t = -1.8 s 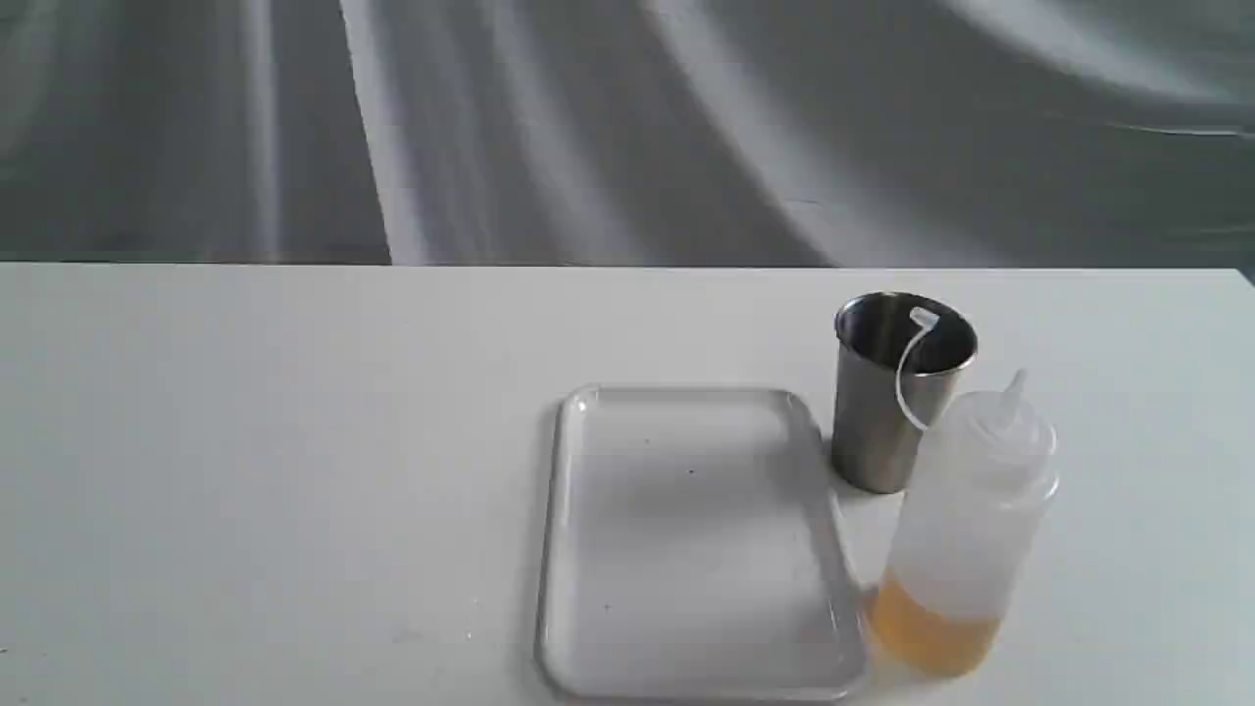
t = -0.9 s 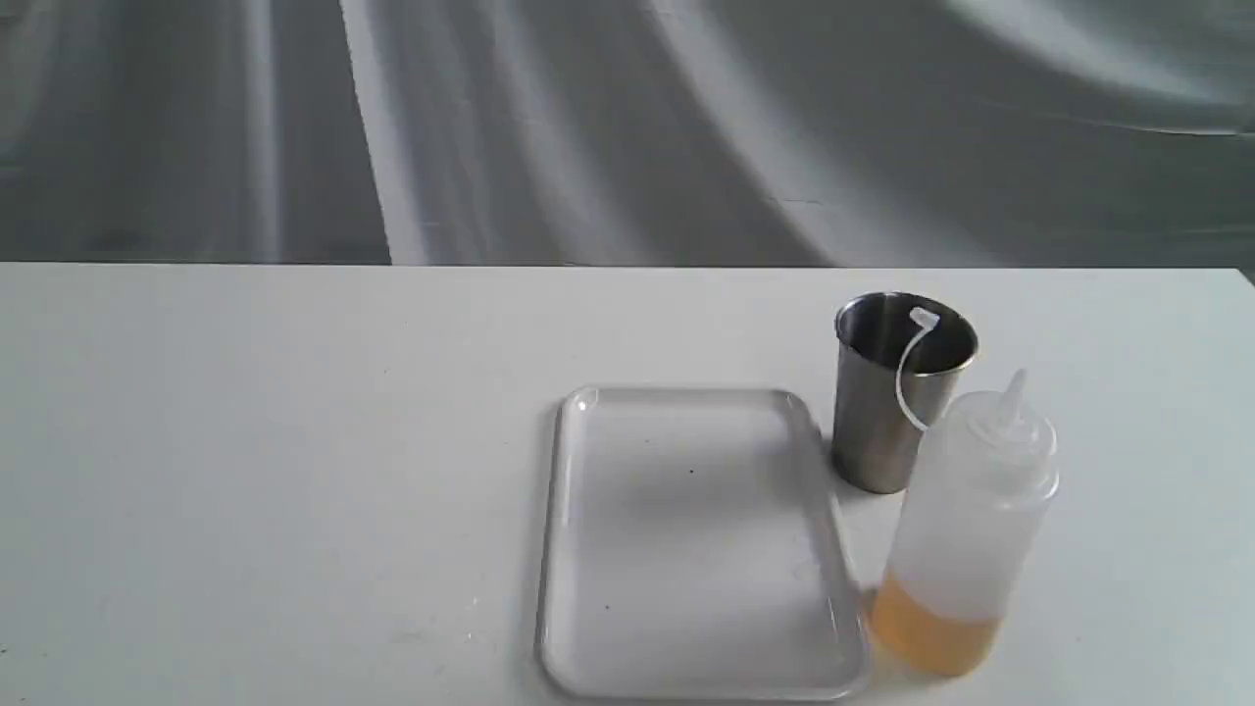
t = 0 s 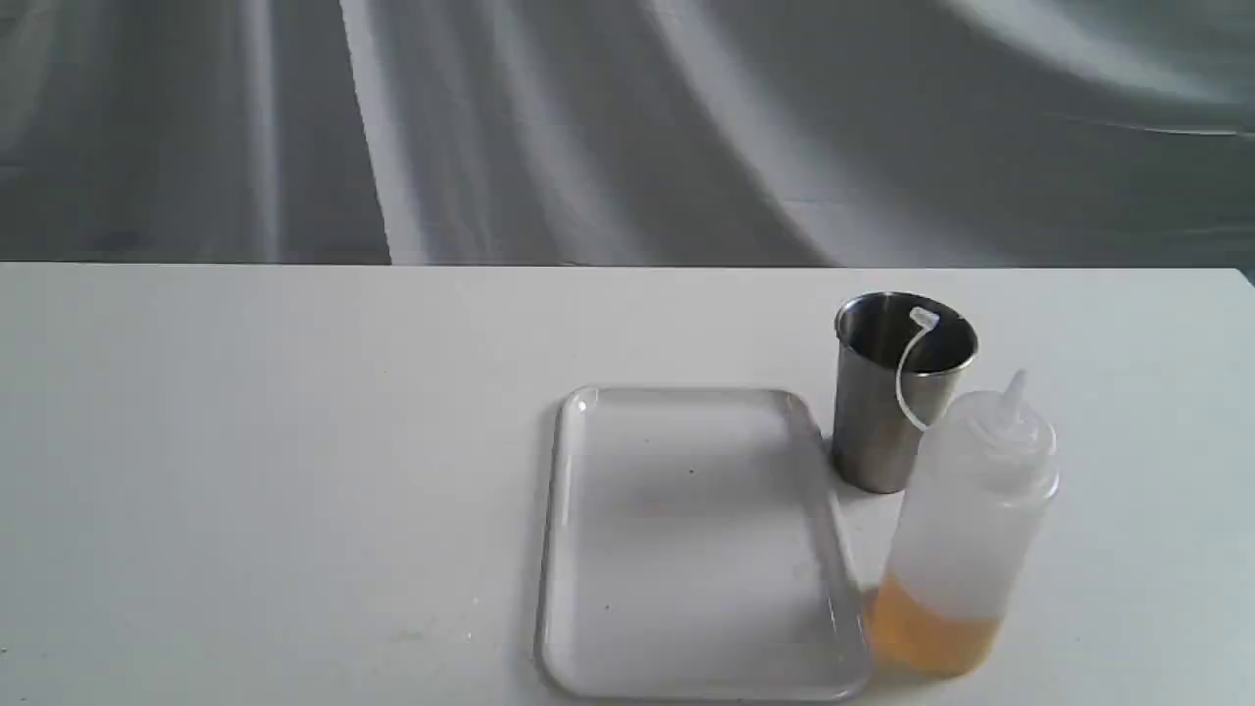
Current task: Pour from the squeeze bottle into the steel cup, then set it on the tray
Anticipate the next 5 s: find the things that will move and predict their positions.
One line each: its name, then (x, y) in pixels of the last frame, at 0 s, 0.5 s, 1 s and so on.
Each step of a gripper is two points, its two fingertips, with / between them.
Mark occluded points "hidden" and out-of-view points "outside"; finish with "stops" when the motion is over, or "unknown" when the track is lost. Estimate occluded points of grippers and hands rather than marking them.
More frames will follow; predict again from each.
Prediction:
translucent squeeze bottle with amber liquid: (965, 533) (965, 533) (965, 533) (965, 533) (965, 533) (965, 533) (962, 533) (961, 532) (959, 520) (992, 477) (1190, 492)
robot's right gripper: outside (1143, 565)/(1143, 565) (1140, 640)/(1140, 640) (1060, 660)/(1217, 621) (1015, 675)/(1188, 632) (927, 619)/(1080, 584) (872, 559)/(1013, 530) (868, 533)/(1006, 505) (886, 525)/(989, 509) (915, 468)/(1025, 458) (1105, 499)/(1240, 478)

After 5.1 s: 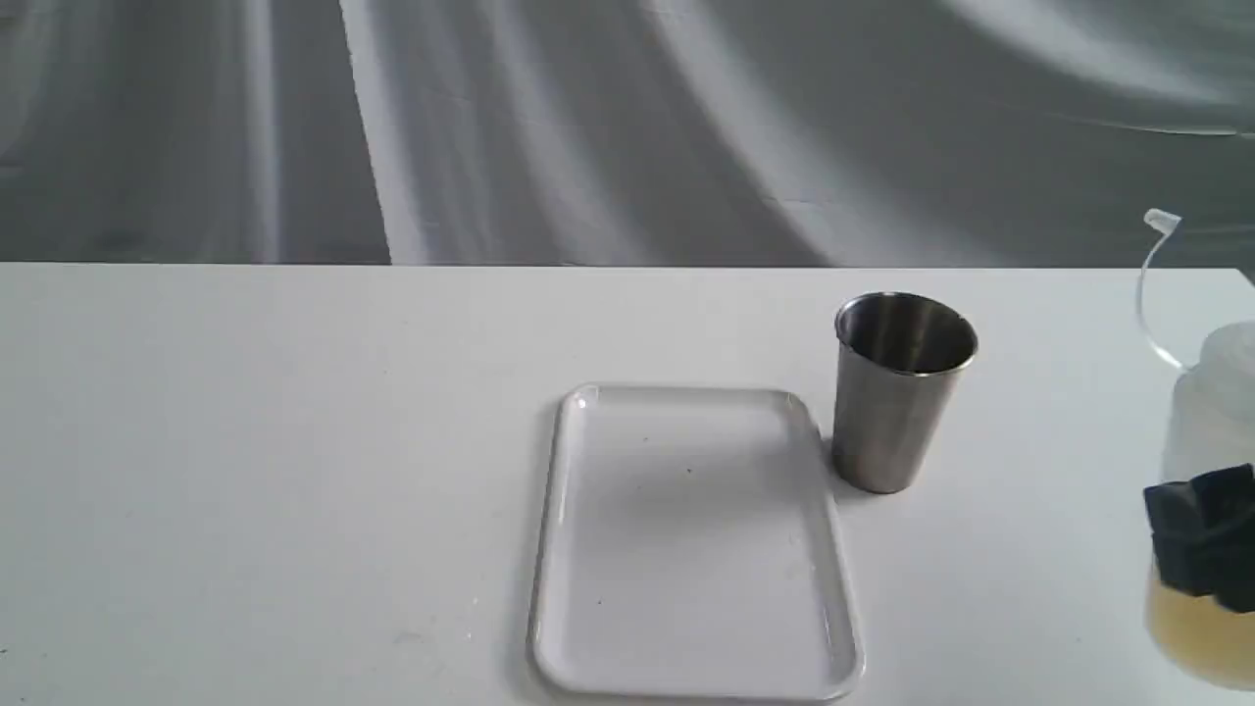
translucent squeeze bottle with amber liquid: (1235, 500) hidden (1200, 220) (1161, 222) (1125, 245) (1101, 235) (1091, 213) (1102, 216) (1102, 212) (1111, 210) (1127, 208)
robot's right gripper: (1154, 506)/outside outside (1209, 202)/outside (1149, 242)/(1245, 150) (1110, 310)/(1181, 218) (1110, 290)/(1187, 200) (1086, 250)/(1139, 148) (1107, 249)/(1144, 142) (1093, 250)/(1128, 143) (1132, 243)/(1147, 131) (1160, 227)/(1143, 116)

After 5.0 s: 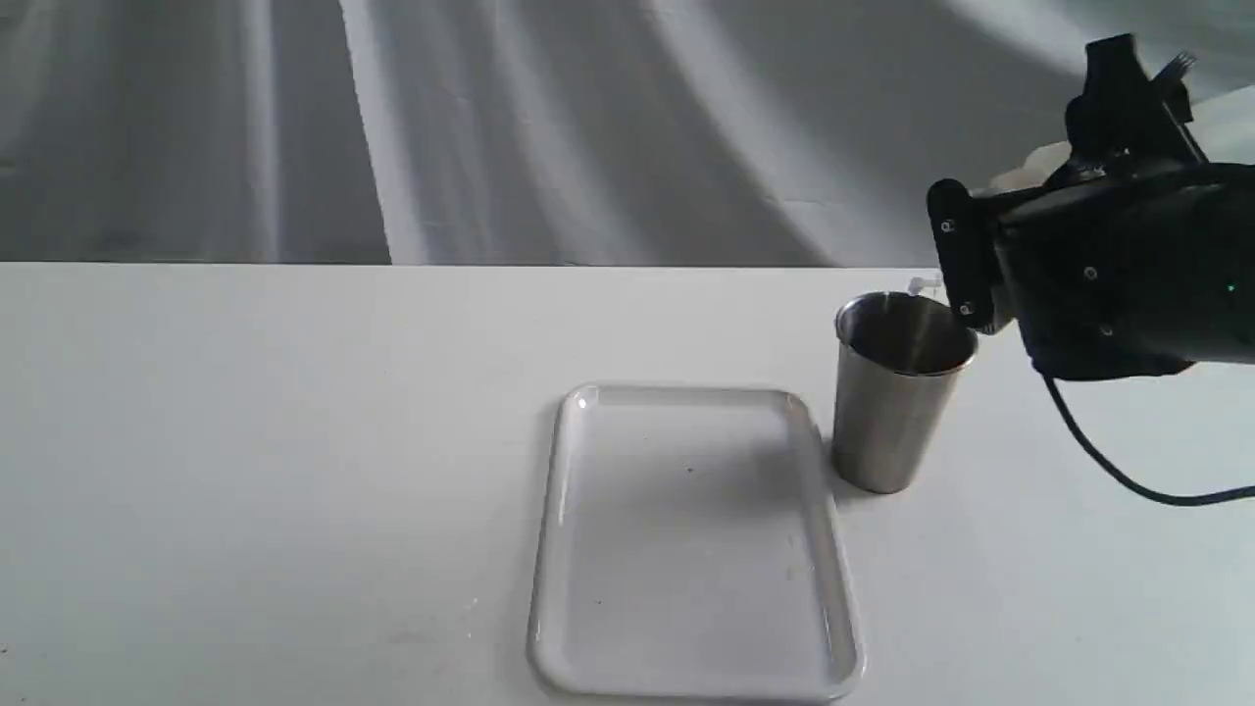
translucent squeeze bottle with amber liquid: (1127, 208) (1132, 206) (1129, 206) (1128, 204) (1126, 204) (1127, 204) (1128, 190) (1199, 103) (1219, 61) (1129, 33) (955, 7)
robot's right gripper: (1160, 227)/(1143, 116) (1171, 220)/(1139, 112) (1168, 221)/(1135, 114) (1167, 221)/(1130, 115) (1170, 220)/(1128, 116) (1170, 220)/(1127, 116) (1144, 214)/(1155, 100) (1192, 66)/outside (1206, 46)/outside (1098, 50)/outside outside

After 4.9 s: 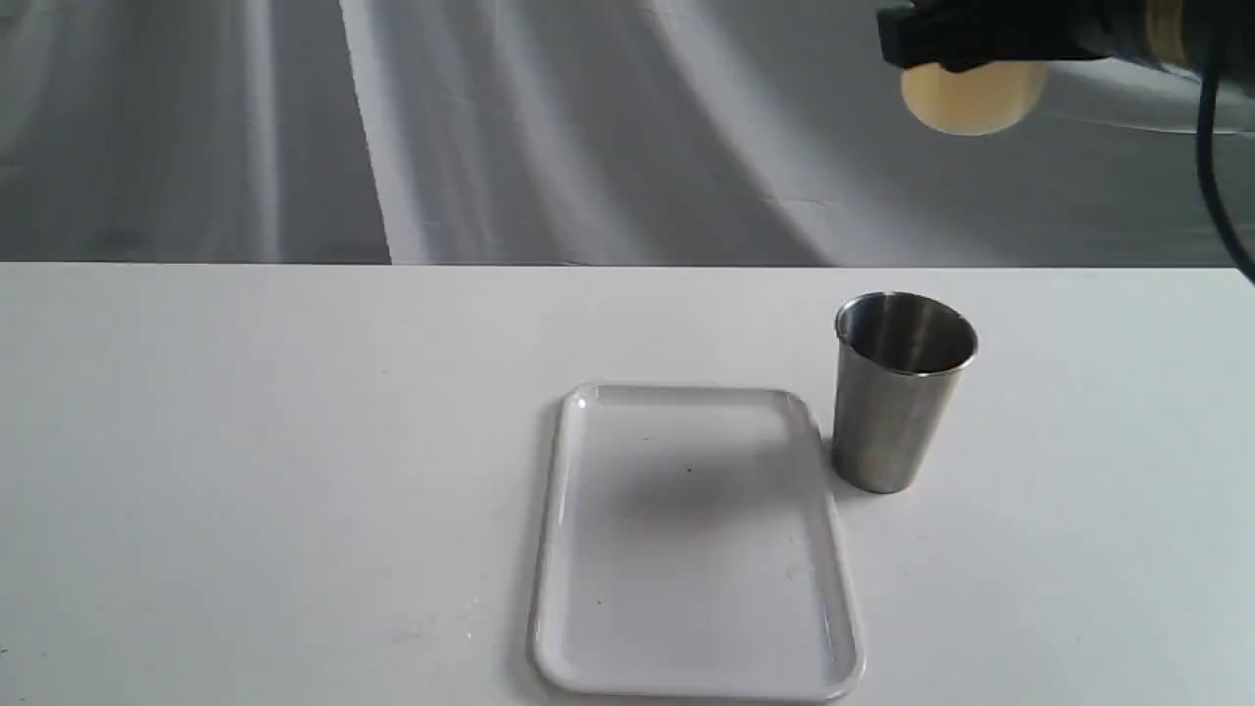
translucent squeeze bottle with amber liquid: (986, 8) (829, 1) (783, 44) (764, 99) (760, 167) (718, 292) (682, 383) (676, 427) (676, 448) stops
robot's right gripper: outside outside outside (720, 38)/(828, 18) (704, 169)/(805, 135) (662, 312)/(752, 271) (620, 404)/(704, 360) (632, 430)/(717, 389) (622, 462)/(706, 420) stops

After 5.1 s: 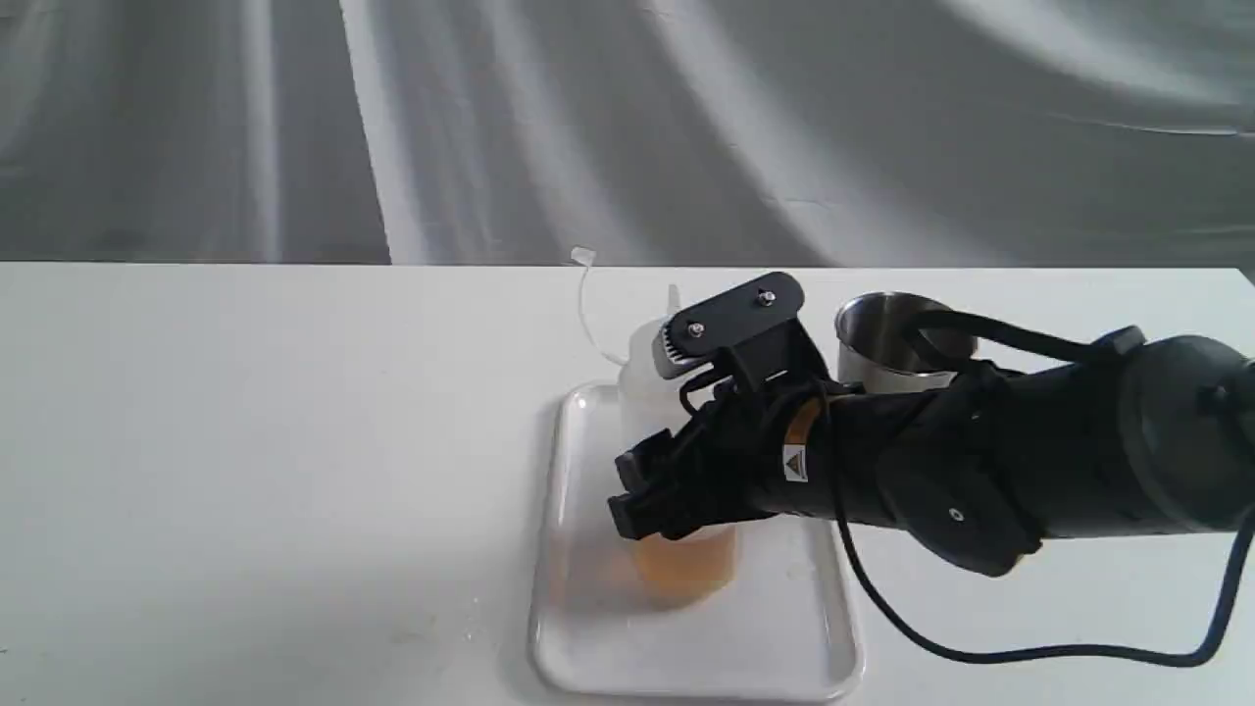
robot's right gripper: (628, 471)/(712, 429) (617, 481)/(724, 426) (616, 342)/(736, 286) (729, 107)/(889, 49) (1067, 23)/(1109, 14) (1157, 61)/(1157, 61) outside outside outside outside outside

